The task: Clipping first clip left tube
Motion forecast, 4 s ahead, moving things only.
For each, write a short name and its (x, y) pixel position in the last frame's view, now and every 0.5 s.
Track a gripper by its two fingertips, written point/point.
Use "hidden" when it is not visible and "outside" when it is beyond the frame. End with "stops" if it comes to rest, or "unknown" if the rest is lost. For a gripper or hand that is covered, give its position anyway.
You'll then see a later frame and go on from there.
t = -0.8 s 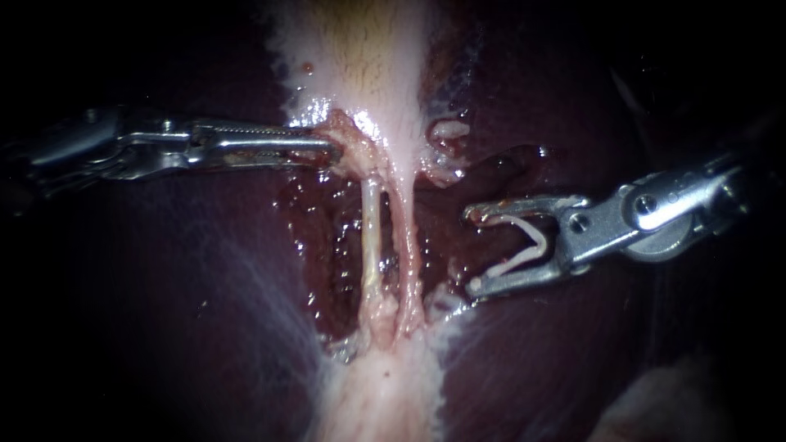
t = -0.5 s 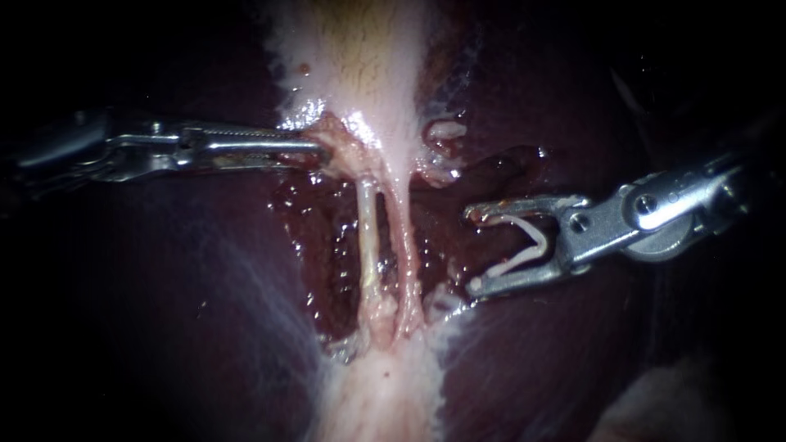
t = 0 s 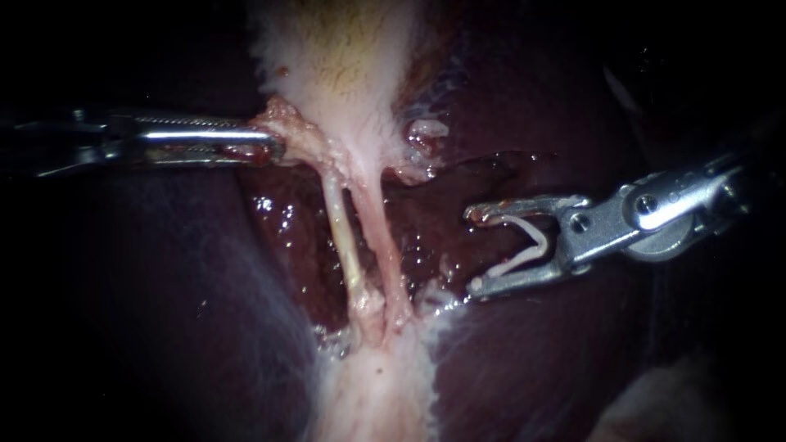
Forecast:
white surgical clip: (511, 249) (497, 250) (462, 257) (426, 264) (391, 271) (359, 286) (346, 330) (328, 343) (332, 338)
yellowish-white tube: (348, 249) (344, 252) (344, 252) (344, 252) (344, 252) (343, 252) (337, 262) (325, 264) (329, 264)
right gripper: (467, 214)/(470, 290) (453, 215)/(454, 292) (421, 224)/(420, 299) (389, 234)/(386, 305) (357, 243)/(352, 312) (328, 259)/(322, 324) (307, 305)/(312, 370) (284, 317)/(291, 382) (289, 316)/(291, 370)

